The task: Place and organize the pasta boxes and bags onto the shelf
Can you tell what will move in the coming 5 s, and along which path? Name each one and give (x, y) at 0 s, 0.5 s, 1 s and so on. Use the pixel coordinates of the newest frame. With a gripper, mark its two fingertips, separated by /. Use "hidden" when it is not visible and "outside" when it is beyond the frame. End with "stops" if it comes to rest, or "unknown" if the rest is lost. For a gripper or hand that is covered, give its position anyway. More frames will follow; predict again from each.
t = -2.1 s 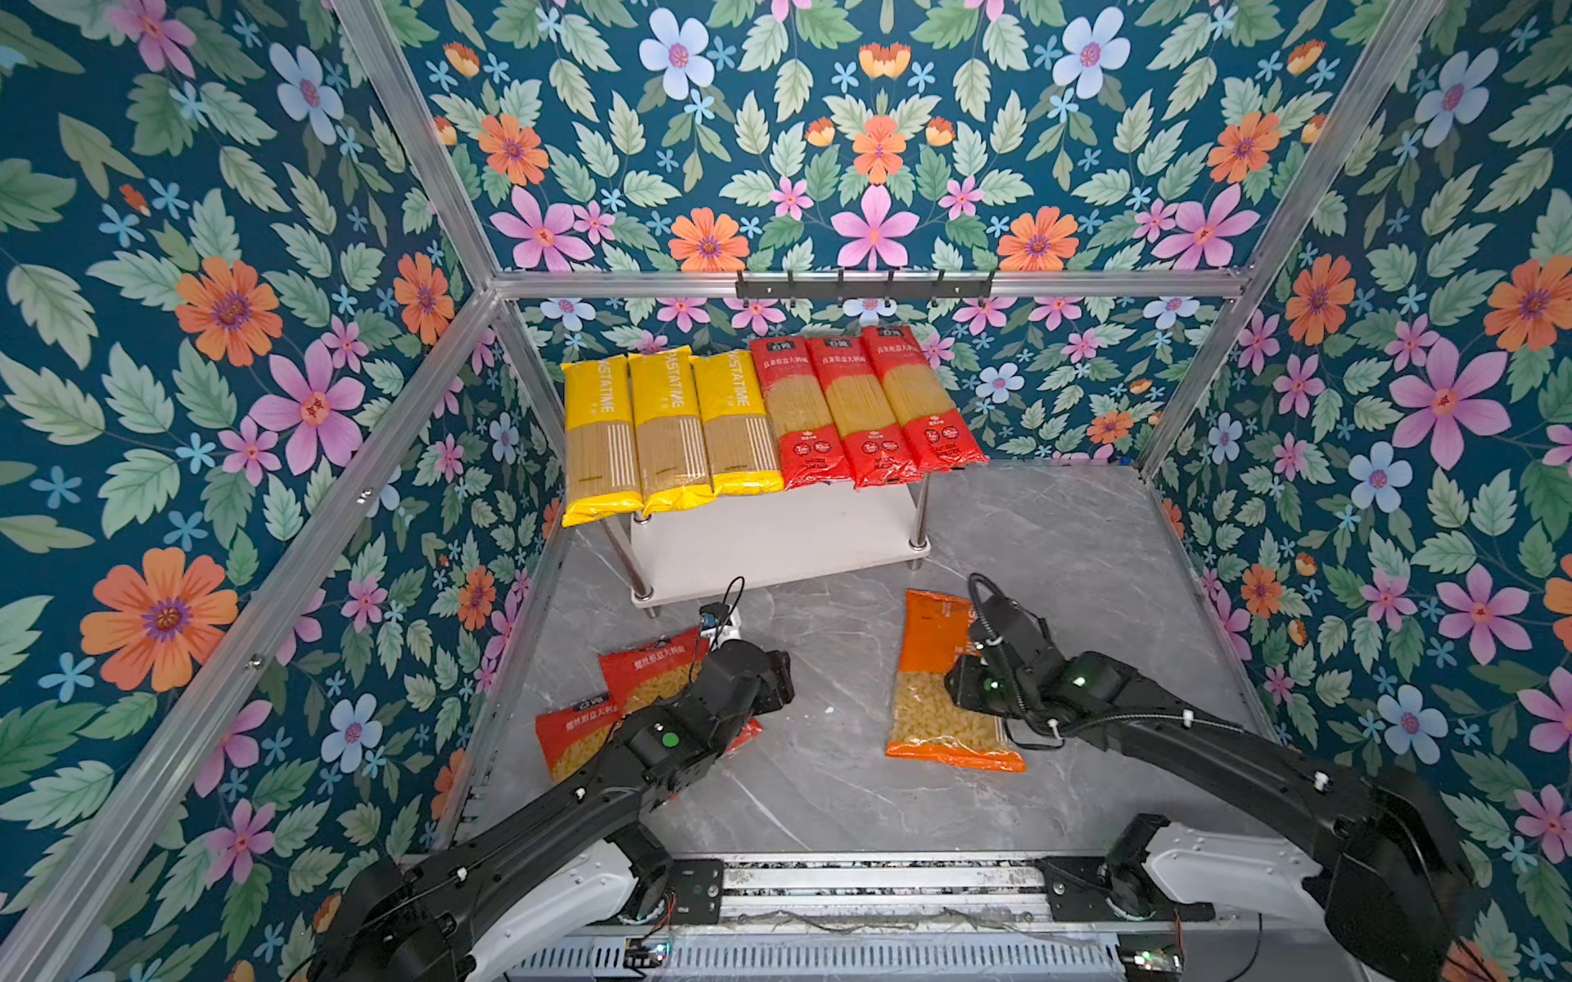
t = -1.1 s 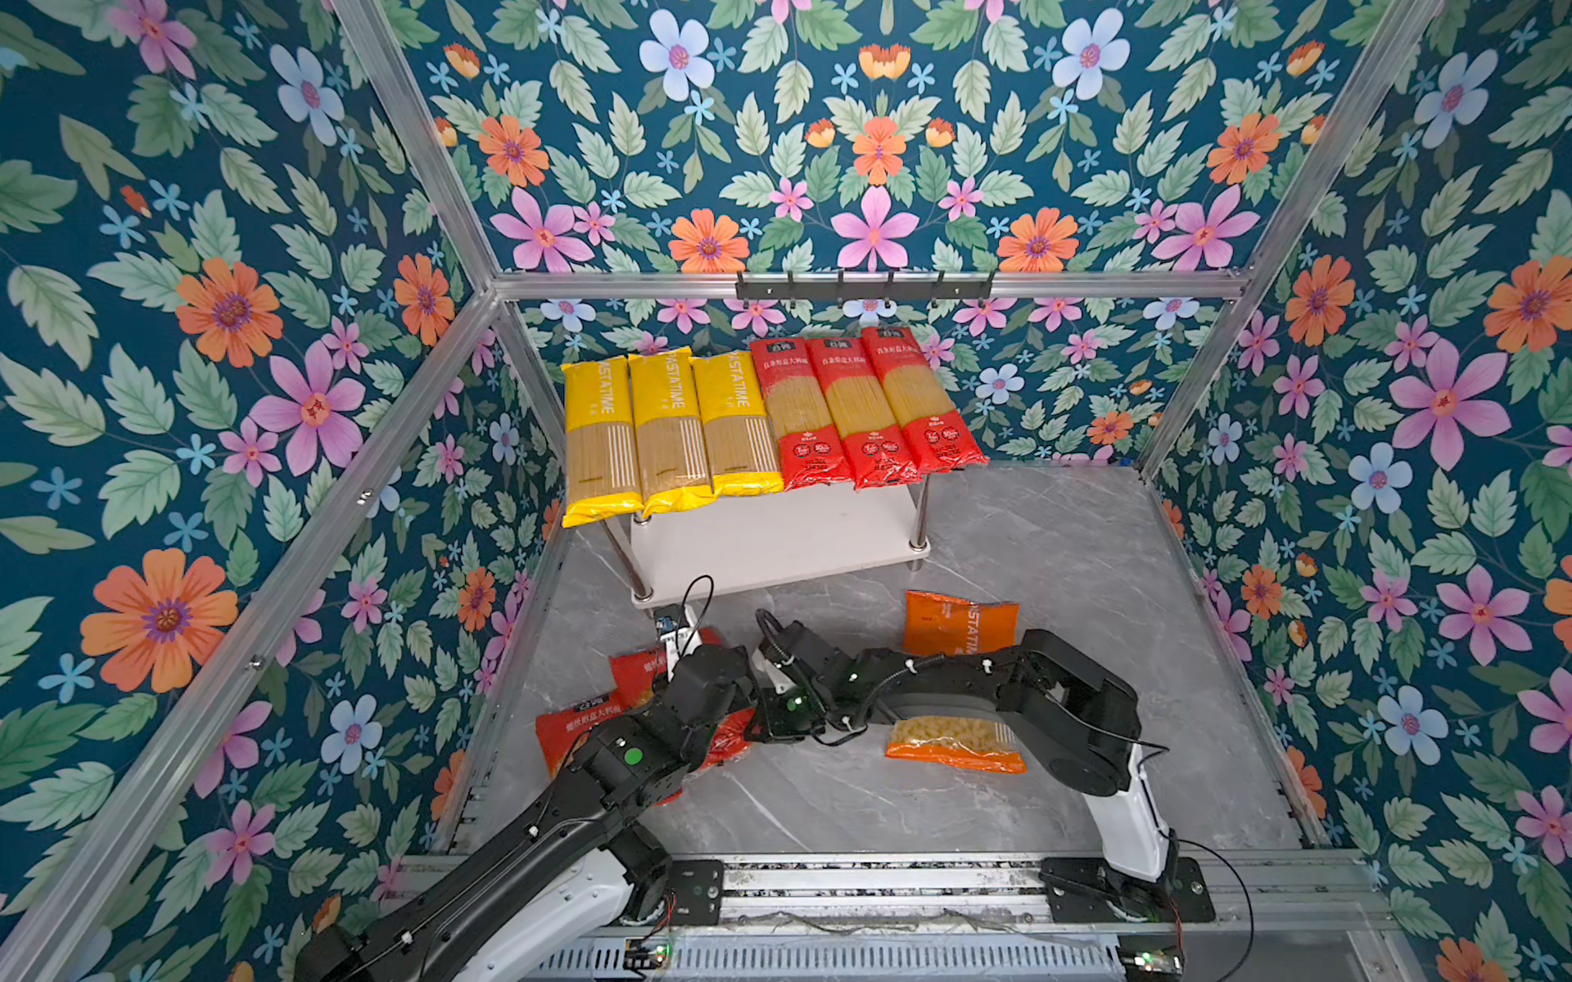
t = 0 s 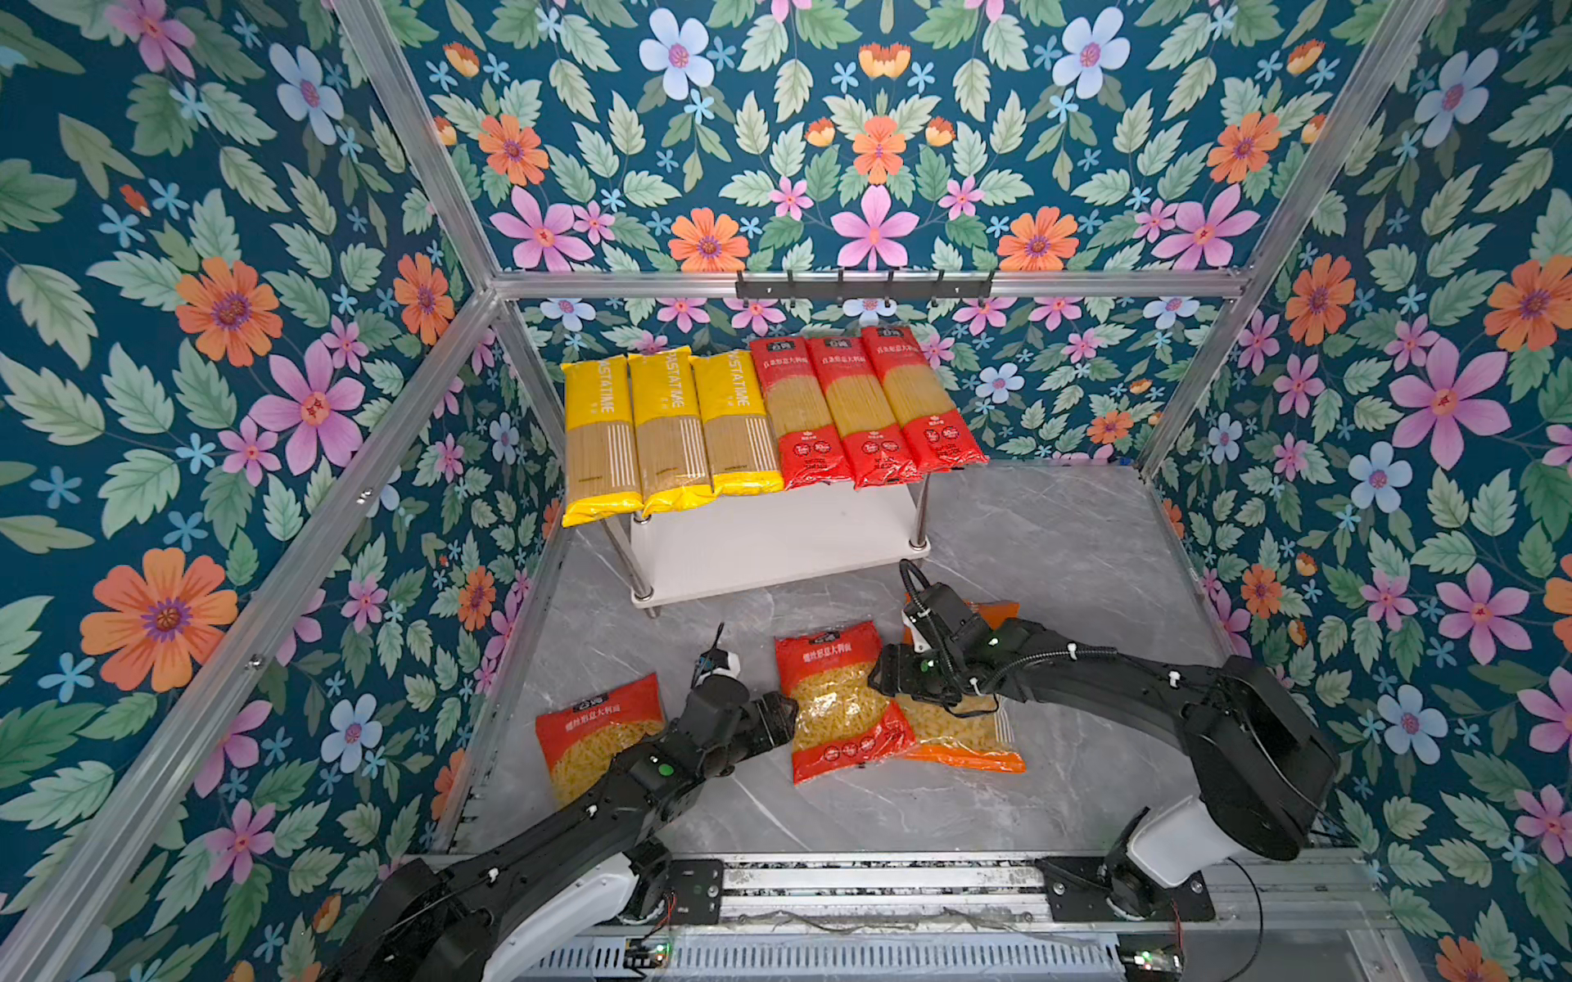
red pasta bag: (840, 700) (838, 700) (826, 694) (787, 633) (758, 594) (732, 562) (716, 554) (700, 545) stops
robot's left gripper: (755, 723)/(796, 707) (789, 710)/(819, 699) (802, 694)/(814, 691) (765, 636)/(776, 634) (711, 594)/(746, 584) (694, 638)/(729, 623) (692, 679)/(725, 662) (727, 711)/(759, 696) (741, 706)/(773, 692) (736, 686)/(770, 672) (672, 673)/(708, 654)
robot's right gripper: (870, 683)/(908, 691) (848, 688)/(877, 695) (842, 682)/(848, 683) (803, 623)/(808, 625) (782, 557)/(786, 558) (753, 534)/(756, 537) (736, 538)/(751, 550) (731, 544)/(731, 544) (714, 542)/(715, 542) (736, 567)/(752, 573) (725, 677)/(743, 681)

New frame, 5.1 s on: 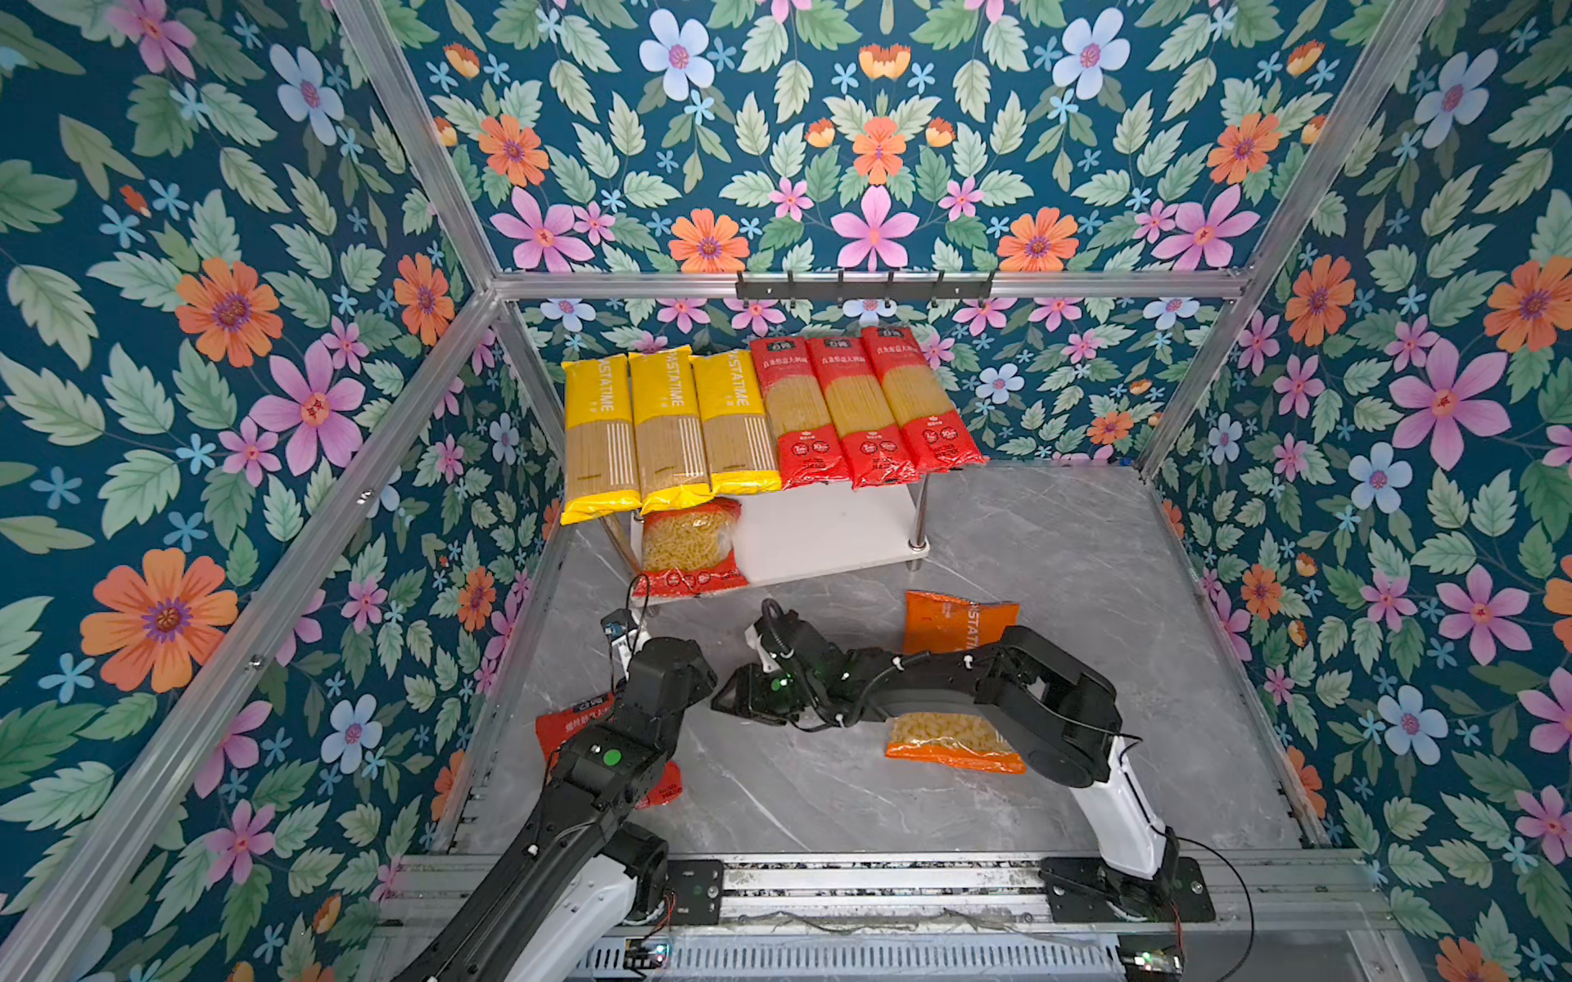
red pasta bag: (609, 751) (609, 751) (624, 749) (776, 722) (823, 707) (823, 707) (823, 705) (823, 703) (825, 702) (825, 679) (804, 628)
robot's left gripper: (662, 667)/(699, 647) (658, 644)/(698, 625) (657, 634)/(698, 616) (696, 646)/(735, 632) (743, 711)/(785, 696) (778, 725)/(812, 712) (786, 722)/(814, 712) (798, 715)/(817, 709) (802, 710)/(815, 706) (807, 688)/(814, 687) (788, 629)/(794, 629)
robot's right gripper: (715, 700)/(736, 706) (657, 757)/(678, 760) (671, 760)/(673, 760) (831, 716)/(832, 717) (861, 691)/(888, 701) (843, 703)/(870, 711) (839, 706)/(864, 713) (845, 704)/(860, 709) (846, 702)/(856, 705) (848, 682)/(851, 683) (828, 617)/(831, 616)

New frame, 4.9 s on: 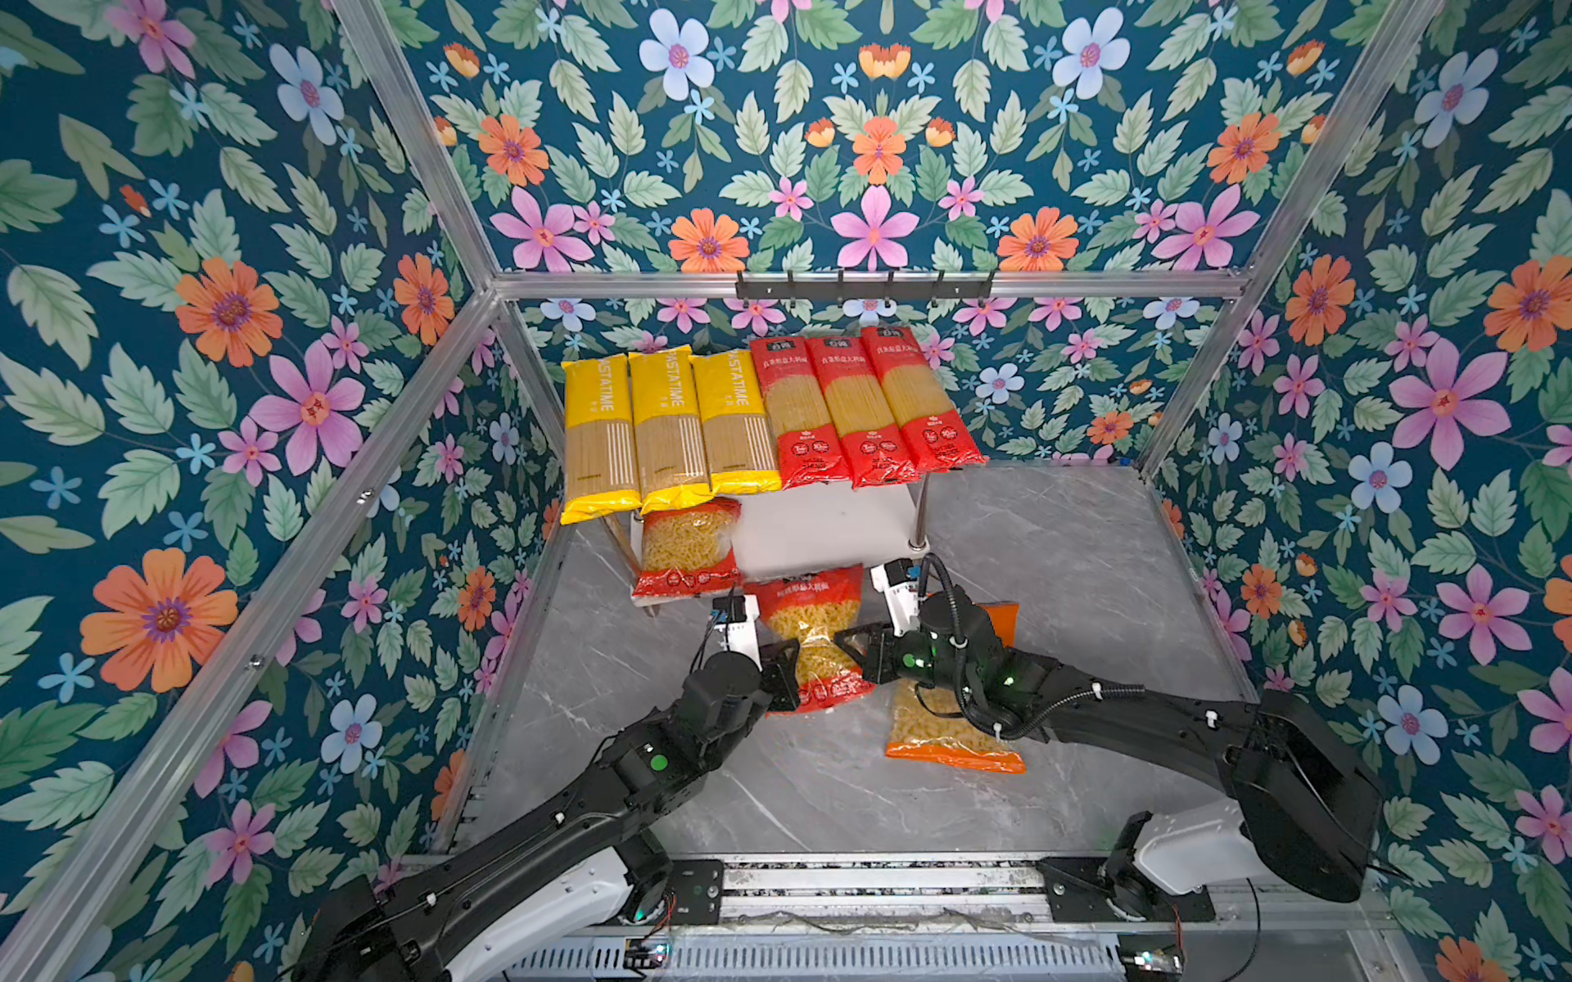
red pasta bag: (811, 638) (780, 588) (765, 552) (772, 541) stops
robot's left gripper: (794, 645)/(800, 645) (751, 579)/(758, 578) (750, 557)/(756, 557) (753, 547)/(759, 546) (751, 529)/(757, 528) (727, 530)/(755, 524) (713, 565)/(749, 557) (778, 629)/(816, 627) (877, 667)/(921, 669) (911, 673)/(948, 672) (891, 692)/(925, 690)
robot's right gripper: (835, 636)/(838, 636) (798, 563)/(800, 562) (788, 539)/(791, 538) (805, 534)/(823, 534) (811, 565)/(833, 572) (802, 559)/(810, 561) (817, 567)/(836, 573) (908, 639)/(933, 641) (994, 676)/(1036, 694) (947, 662)/(981, 680) (973, 677)/(1007, 692)

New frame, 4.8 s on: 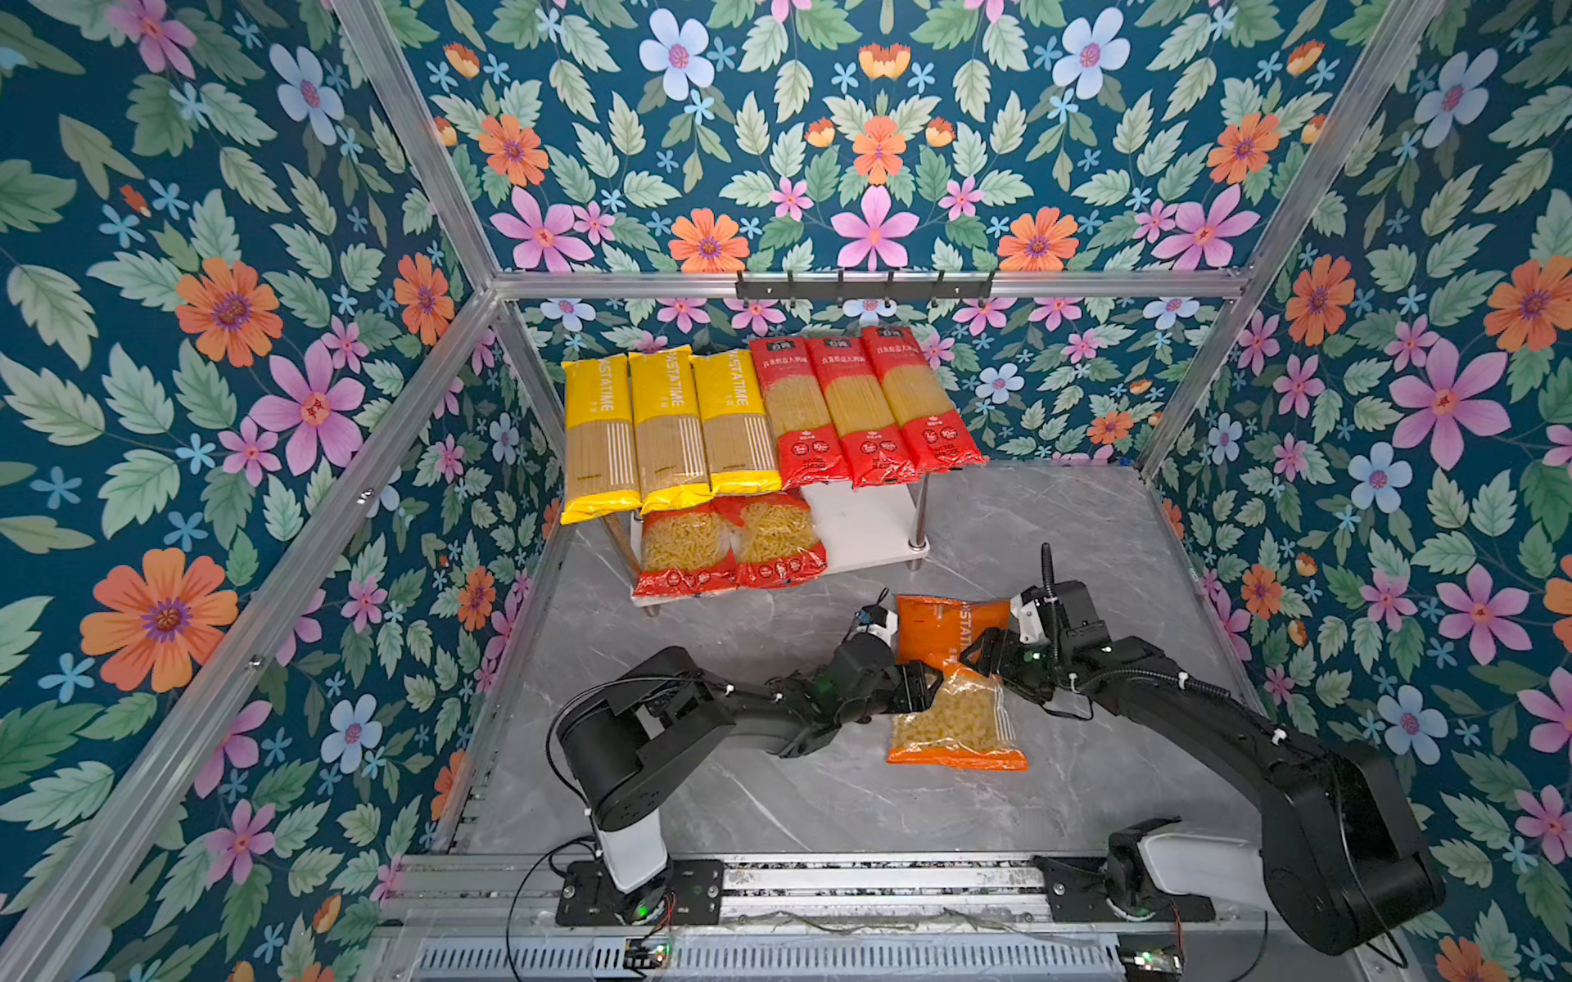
orange pasta bag: (955, 682) (955, 680) (947, 681) (930, 682) (891, 645) (845, 583) (826, 537) (835, 522) (854, 519) (860, 525) (862, 530)
robot's left gripper: (905, 679)/(940, 677) (902, 688)/(930, 687) (914, 688)/(920, 688) (900, 691)/(907, 692) (855, 657)/(863, 659) (824, 589)/(833, 592) (805, 531)/(814, 532) (812, 512)/(820, 512) (835, 512)/(843, 513) (807, 520)/(839, 522) (766, 620)/(809, 635)
robot's right gripper: (961, 660)/(995, 678) (972, 683)/(994, 690) (972, 681)/(977, 682) (958, 670)/(961, 671) (915, 636)/(918, 635) (879, 563)/(882, 562) (861, 510)/(871, 507) (872, 543)/(898, 532) (919, 557)/(946, 549) (943, 572)/(969, 567) (1066, 592)/(1097, 601)

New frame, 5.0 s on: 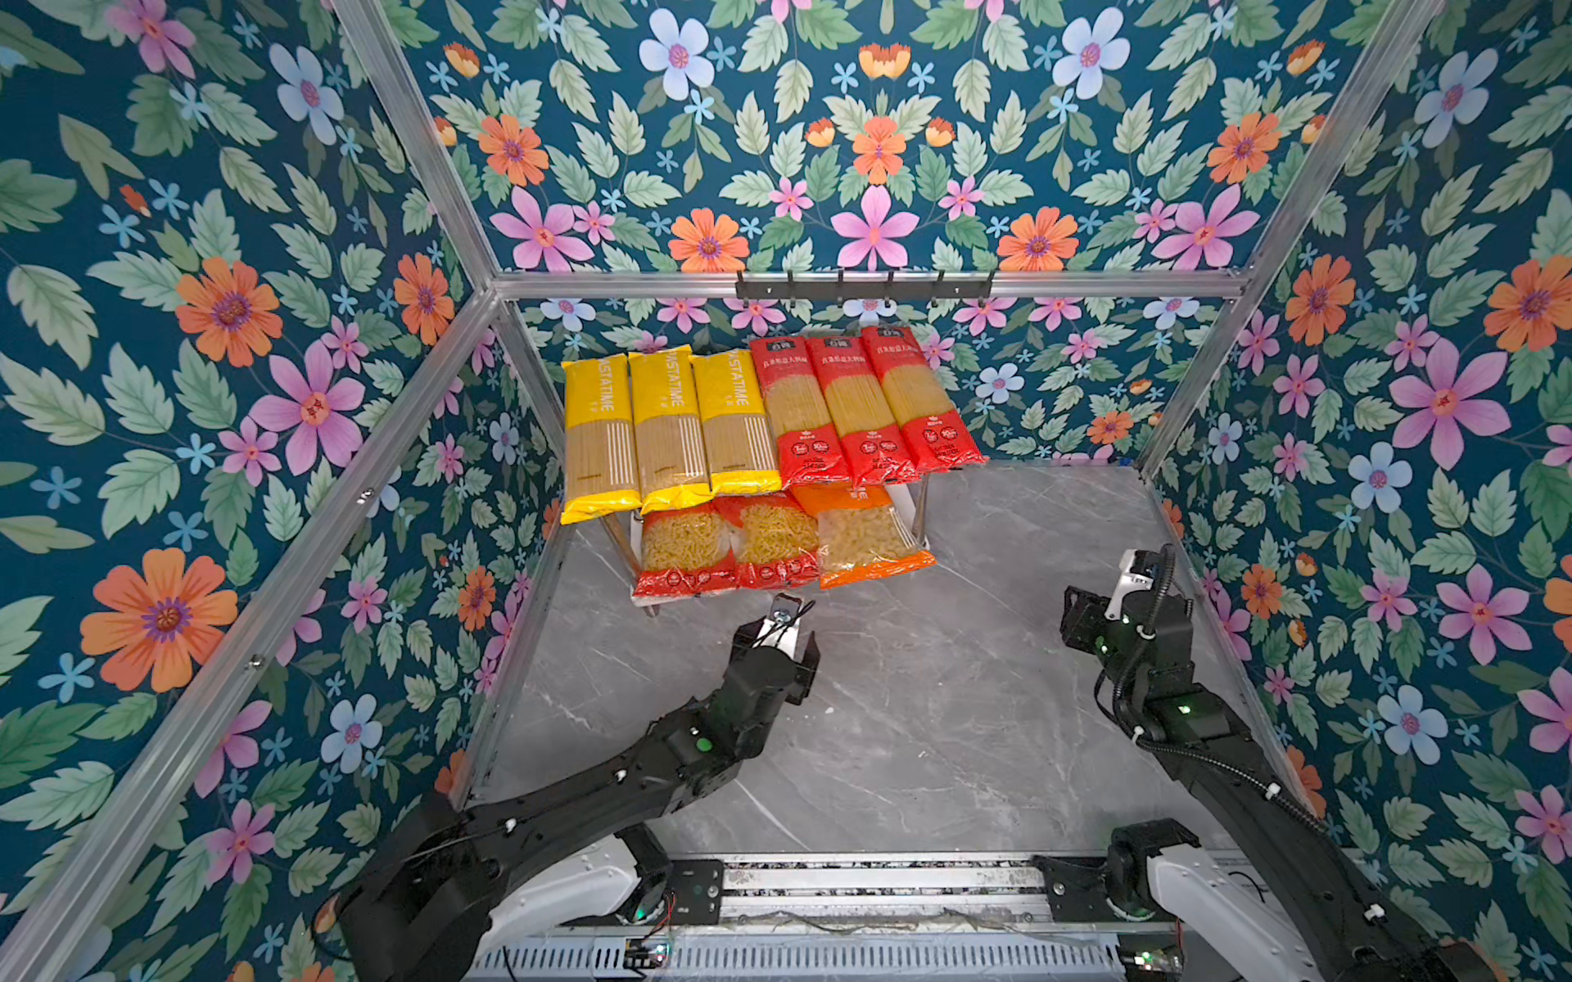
robot's left gripper: (766, 620)/(809, 635) (604, 637)/(653, 630) (624, 613)/(672, 606) (614, 601)/(669, 589) stops
robot's right gripper: (1066, 592)/(1097, 601) (1090, 615)/(1134, 629) (1105, 614)/(1153, 635) (1088, 605)/(1139, 624) (1070, 600)/(1128, 615) stops

